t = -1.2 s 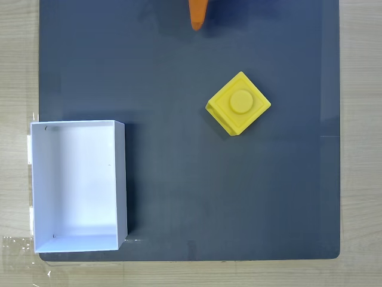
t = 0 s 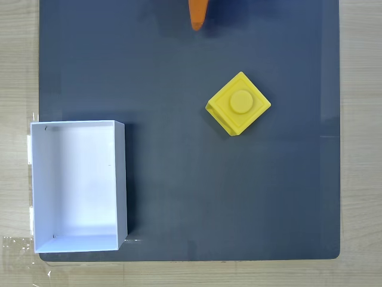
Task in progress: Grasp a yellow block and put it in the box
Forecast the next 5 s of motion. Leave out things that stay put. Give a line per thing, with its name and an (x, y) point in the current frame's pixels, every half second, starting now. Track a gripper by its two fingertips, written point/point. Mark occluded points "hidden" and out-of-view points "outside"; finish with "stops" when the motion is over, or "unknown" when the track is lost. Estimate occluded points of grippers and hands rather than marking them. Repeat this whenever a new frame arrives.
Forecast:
yellow block: (238, 104) (238, 104) (238, 104) (238, 104) (238, 104) (238, 104) (239, 110) (211, 165) (121, 233) (64, 226) (80, 210)
gripper: (199, 31)/(199, 31) (202, 39)/(202, 39) (208, 88)/(209, 88) (230, 79)/(251, 108) (238, 78)/(277, 133) (232, 87)/(264, 134) (230, 91)/(247, 117) (247, 136)/(272, 168) (105, 217)/(97, 261) (75, 203)/(63, 238) (93, 194)/(86, 227)

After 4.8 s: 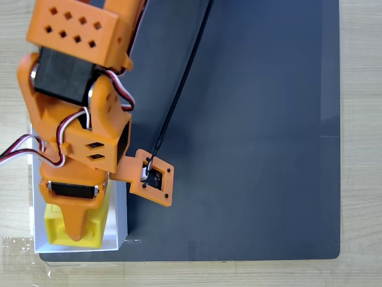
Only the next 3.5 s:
yellow block: (78, 213) (77, 200) (77, 193) (87, 199) stops
gripper: (89, 197)/(81, 230) (93, 180)/(88, 212) (87, 170)/(80, 203) (83, 173)/(72, 227) (100, 153)/(98, 158) (202, 6)/(202, 7) (194, 37)/(195, 39) (192, 31)/(192, 34)

